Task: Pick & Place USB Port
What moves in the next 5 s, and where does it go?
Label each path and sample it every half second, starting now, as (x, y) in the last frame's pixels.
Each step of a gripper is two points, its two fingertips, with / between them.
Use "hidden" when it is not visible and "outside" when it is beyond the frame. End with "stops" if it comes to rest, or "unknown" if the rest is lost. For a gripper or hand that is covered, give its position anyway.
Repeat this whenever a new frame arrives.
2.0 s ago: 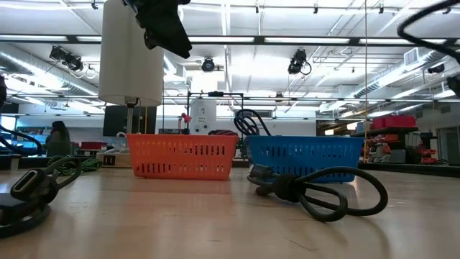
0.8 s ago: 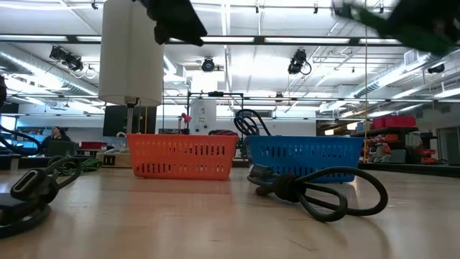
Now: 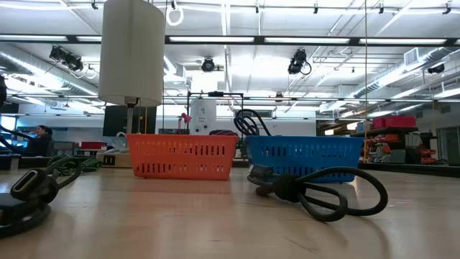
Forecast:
dark green cable bundle: hidden hidden hidden (238, 10) (220, 45) (203, 80) (189, 113) (195, 140) (196, 145) stops
robot's left gripper: outside outside outside outside (210, 38)/(210, 37) (196, 88)/(196, 87) (196, 116)/(196, 116) (193, 130)/(195, 127) (155, 118)/(159, 116) (93, 118)/(105, 119) (77, 139)/(93, 143)
robot's right gripper: outside outside outside outside (246, 5)/(251, 14) (249, 11)/(255, 18) (249, 12)/(255, 19) (249, 12)/(255, 19) (249, 13)/(255, 20) (250, 14)/(256, 21) (251, 18)/(257, 24)

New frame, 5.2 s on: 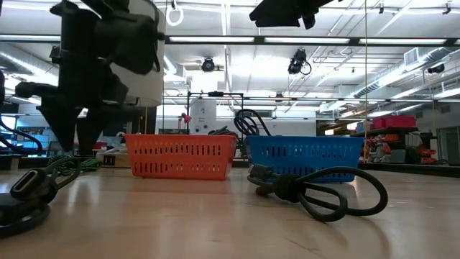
orange basket: (180, 156) (194, 155) (198, 155) stops
green braided cable bundle: (75, 165) (75, 165) (69, 157) (102, 138) (161, 113) (208, 99) (205, 114) (203, 129) (201, 137) stops
robot's left gripper: (67, 151)/(83, 156) (71, 170)/(86, 177) (53, 163)/(55, 165) (121, 108)/(123, 109) (200, 57)/(201, 55) (205, 104)/(207, 103) (204, 111)/(206, 111) (191, 130)/(198, 129) (200, 125)/(208, 123) (206, 124)/(209, 123) (205, 135)/(207, 134)

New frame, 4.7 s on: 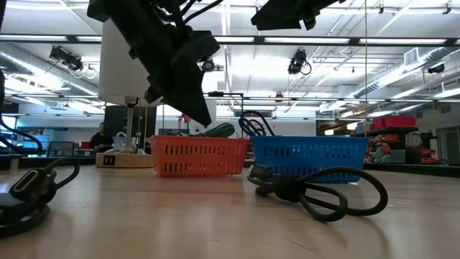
orange basket: (199, 155) (197, 156) (196, 156) (195, 156) (195, 156) (194, 156) (185, 156) (182, 156) stops
green braided cable bundle: (201, 137) (205, 139) (208, 140) (209, 140) (209, 140) (210, 140) (213, 139) stops
robot's left gripper: (207, 124)/(208, 124) (202, 144)/(205, 143) (197, 149)/(199, 149) (205, 127)/(207, 128) (198, 139)/(201, 141) (187, 158)/(188, 161) (173, 162)/(168, 164) (182, 152)/(178, 159) (199, 146)/(198, 150) (221, 99)/(223, 103) (220, 103)/(223, 107)
robot's right gripper: (252, 23)/(258, 28) (252, 21)/(257, 26) (252, 24)/(258, 29) (252, 25)/(258, 29) (252, 25)/(258, 29) (253, 26)/(258, 30) (253, 26)/(258, 31) (253, 26)/(258, 31) (252, 28)/(258, 33) (253, 29)/(259, 34) (267, 52)/(275, 52)

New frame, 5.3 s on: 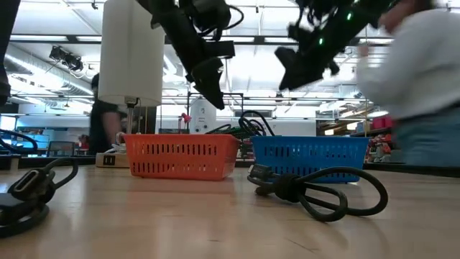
purple cable bundle: hidden hidden hidden hidden hidden hidden (279, 45) (281, 33) (284, 22) (286, 16) (286, 13)
robot's left gripper: (220, 108)/(222, 109) (218, 112)/(219, 112) (215, 115)/(215, 113) (215, 115)/(215, 113) (215, 115)/(214, 113) (216, 114)/(218, 111) (256, 82)/(258, 74) (280, 28)/(283, 16) (281, 21)/(284, 9) outside outside
robot's right gripper: (280, 88)/(289, 88) (286, 116)/(296, 120) (277, 149)/(291, 154) (272, 160)/(290, 169) (277, 169)/(279, 169) (271, 142)/(271, 142) (272, 63)/(272, 63) (281, 25)/(281, 25) (280, 13)/(280, 13) (281, 12)/(281, 12) (283, 15)/(283, 18)

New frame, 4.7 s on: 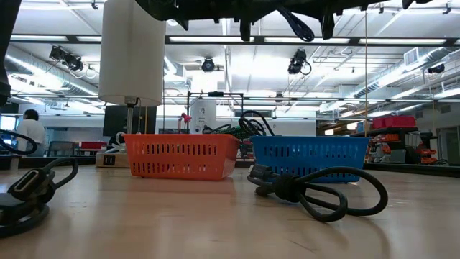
purple cable bundle: (287, 14) (285, 12) (239, 47) (215, 68) (192, 89) (188, 106) (194, 118) (201, 127) (204, 132) stops
robot's left gripper: outside outside (260, 35)/(260, 33) (212, 79)/(211, 78) (206, 90)/(206, 89) (206, 114)/(206, 114) (208, 116)/(208, 115) (210, 117)/(210, 115) (205, 99)/(204, 97) (96, 84)/(77, 78) outside
robot's right gripper: (281, 13)/(281, 13) (287, 20)/(286, 29) (309, 56)/(309, 68) (306, 58)/(307, 67) (303, 57)/(304, 66) (302, 55)/(303, 64) (302, 55)/(303, 65) (302, 56)/(303, 65) (303, 57)/(304, 66) (306, 61)/(306, 70) (295, 40)/(296, 52)

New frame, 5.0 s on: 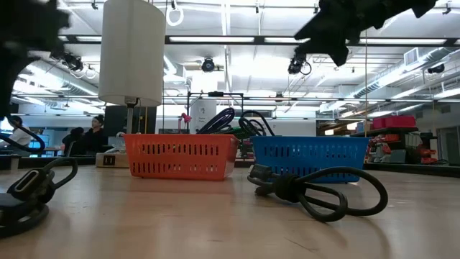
black cable bundle: hidden hidden hidden hidden hidden (103, 37) hidden hidden hidden hidden (286, 4)
robot's left gripper: outside outside outside outside (44, 121)/(44, 121) outside outside outside outside outside outside
robot's right gripper: (295, 40)/(296, 52) (293, 21)/(293, 36) (294, 10)/(293, 26) (294, 3)/(292, 20) (293, 6)/(291, 23) outside/(283, 3) outside outside outside outside outside

